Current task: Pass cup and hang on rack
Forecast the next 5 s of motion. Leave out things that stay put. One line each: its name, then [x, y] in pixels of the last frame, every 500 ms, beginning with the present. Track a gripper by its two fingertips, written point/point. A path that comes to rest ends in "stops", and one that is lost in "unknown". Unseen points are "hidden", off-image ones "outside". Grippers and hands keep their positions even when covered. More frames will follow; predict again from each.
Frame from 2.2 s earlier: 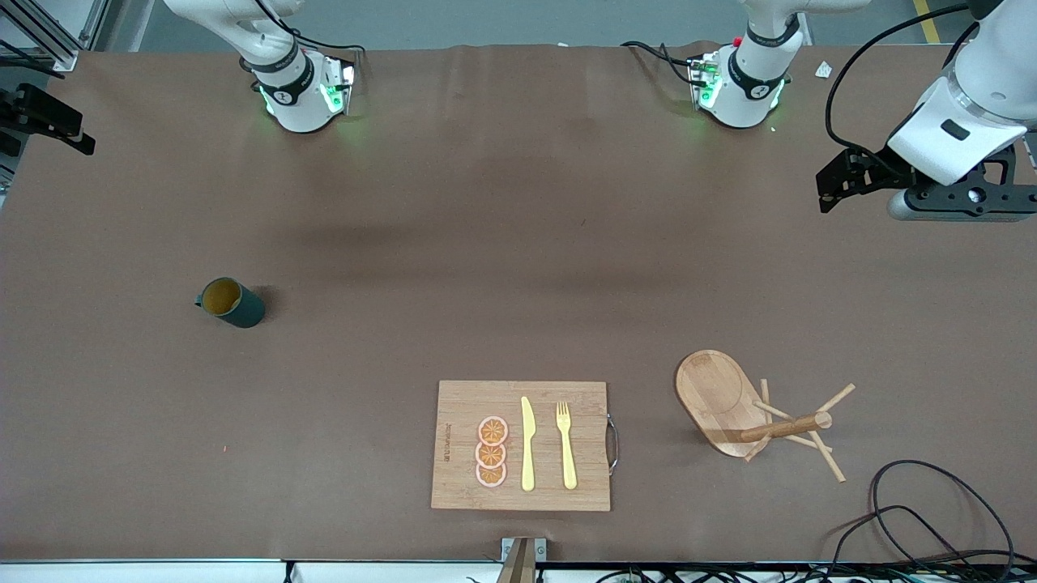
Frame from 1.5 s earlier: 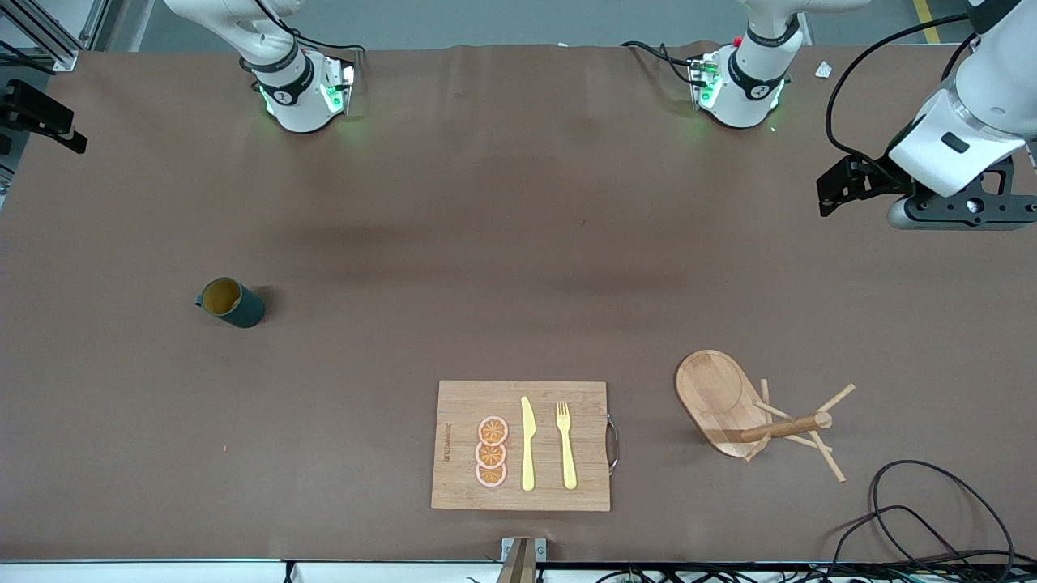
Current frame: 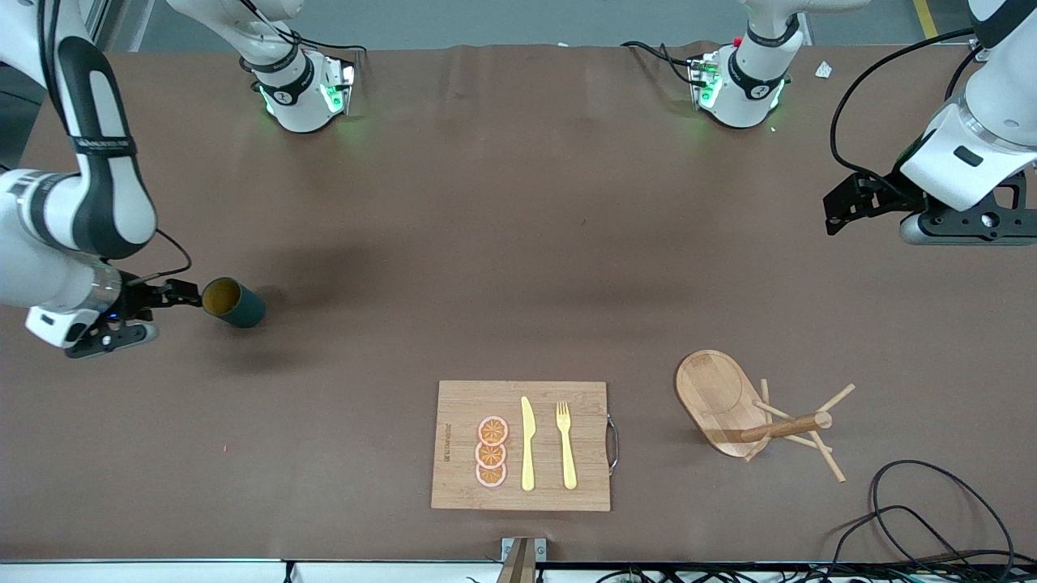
dark teal cup: [232, 303] [232, 303] [251, 300] [284, 295] [317, 291] [414, 279] [501, 266] [530, 267] stops
robot's left gripper: [831, 229]/[900, 230] [829, 231]/[899, 232] [834, 232]/[905, 233] [838, 232]/[909, 233] [840, 233]/[911, 233] [854, 235]/[925, 233] [855, 245]/[925, 244] [853, 258]/[923, 257] [846, 264]/[915, 263] [817, 265]/[884, 265] [708, 244]/[769, 240]
robot's right gripper: [147, 314]/[193, 302] [182, 313]/[221, 293] [200, 313]/[227, 299] [221, 304]/[222, 303] [282, 294]/[284, 293] [394, 276]/[397, 276] [481, 260]/[483, 261] [512, 259]/[514, 260] [516, 257]/[517, 258] [505, 252]/[526, 260] [443, 269]/[489, 281]

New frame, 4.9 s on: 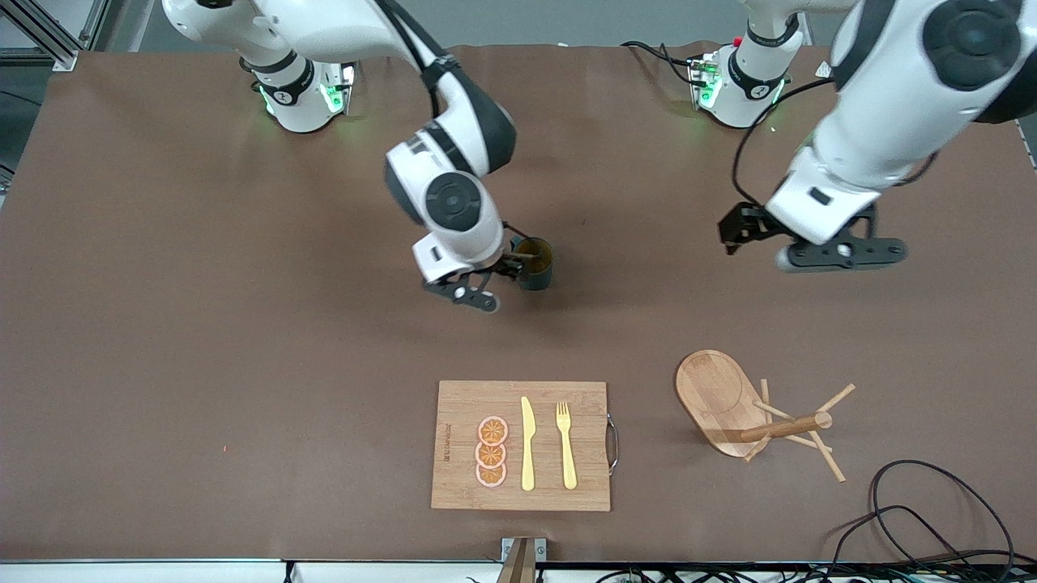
dark teal cup: [531, 262] [531, 262] [531, 262] [531, 262] [531, 262] [531, 262] [534, 268] [533, 273] [551, 282] [614, 310] [680, 344]
robot's left gripper: [733, 250]/[796, 248] [632, 226]/[687, 212] [537, 203]/[579, 178] [495, 222]/[530, 199] [498, 249]/[531, 227] [507, 262]/[534, 242] [516, 264]/[532, 252] [519, 262]/[527, 257] [519, 270]/[527, 263] [588, 291]/[596, 282] [665, 330]/[672, 320]
robot's right gripper: [470, 260]/[513, 274] [324, 286]/[377, 287] [205, 276]/[260, 278] [121, 268]/[181, 270] [65, 255]/[125, 255] [58, 248]/[121, 247] [69, 251]/[130, 248] [75, 249]/[135, 249] [76, 220]/[137, 219] [65, 185]/[127, 185] [50, 163]/[115, 163]

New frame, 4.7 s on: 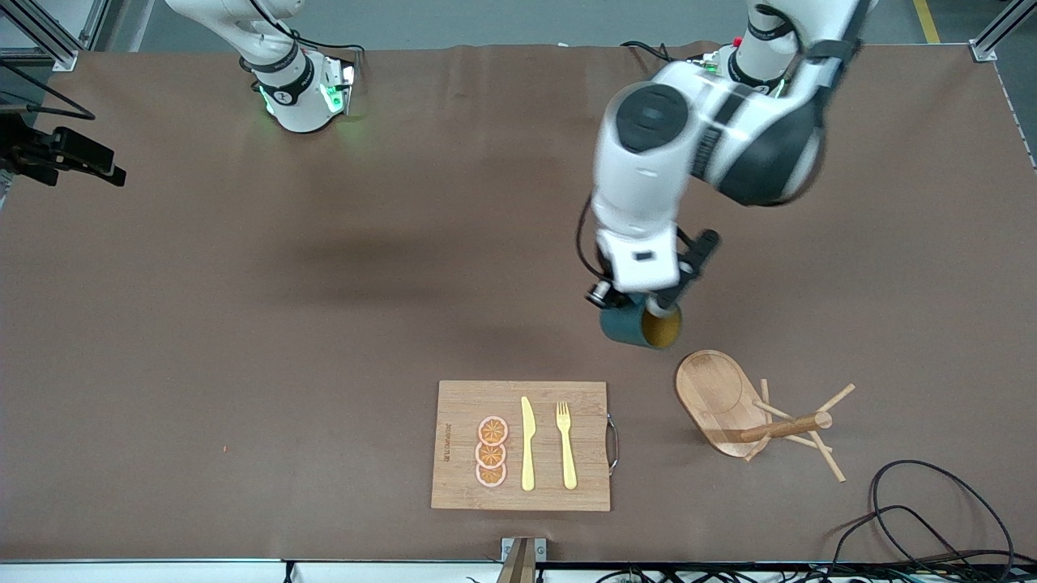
dark teal cup: [640, 322] [699, 354] [726, 396] [724, 411] [722, 406] [720, 401] [727, 401] [744, 408] [761, 415] [767, 417] [759, 408]
robot's left gripper: [614, 304]/[621, 295] [680, 338]/[685, 327] [718, 385]/[718, 372] [726, 401]/[724, 388] [716, 398]/[715, 386] [722, 384]/[723, 373] [735, 389]/[735, 378] [753, 396]/[752, 384] [769, 403]/[767, 391] stops
robot's right gripper: [58, 178]/[121, 179] [49, 158]/[115, 158] [25, 149]/[95, 149] [23, 160]/[93, 159] [37, 160]/[105, 157] [33, 162]/[102, 160] [33, 162]/[102, 160] [37, 157]/[106, 155] [42, 150]/[110, 148] stops

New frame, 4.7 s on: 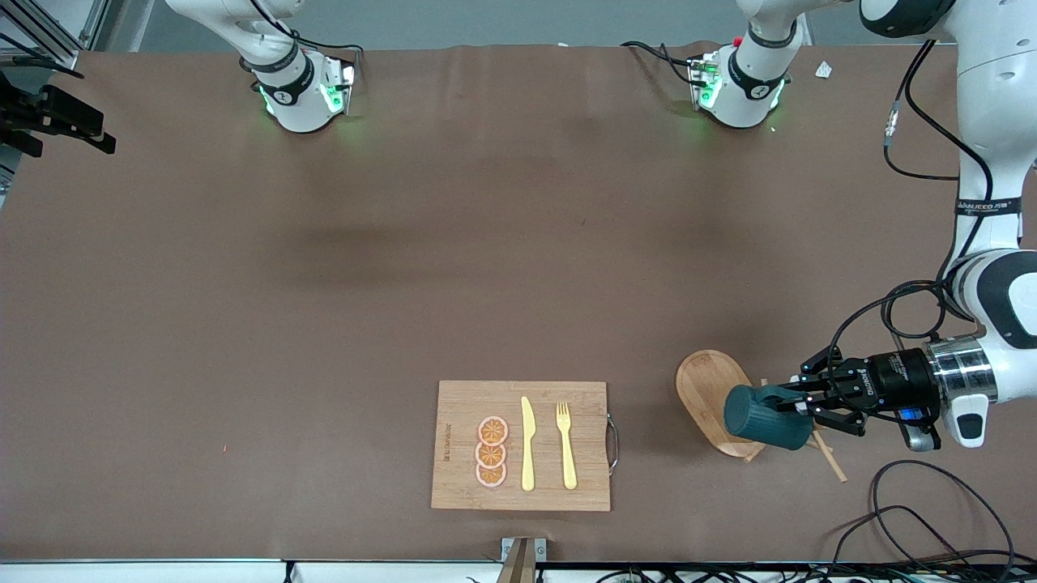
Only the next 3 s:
dark teal cup: [768, 418] [752, 400] [752, 407] stops
robot's left gripper: [778, 407]/[775, 395] [774, 410]/[770, 393] [793, 424]/[780, 371] [815, 367]/[817, 322] [832, 310]/[887, 290] [902, 245]/[979, 235] [869, 186]/[940, 178]

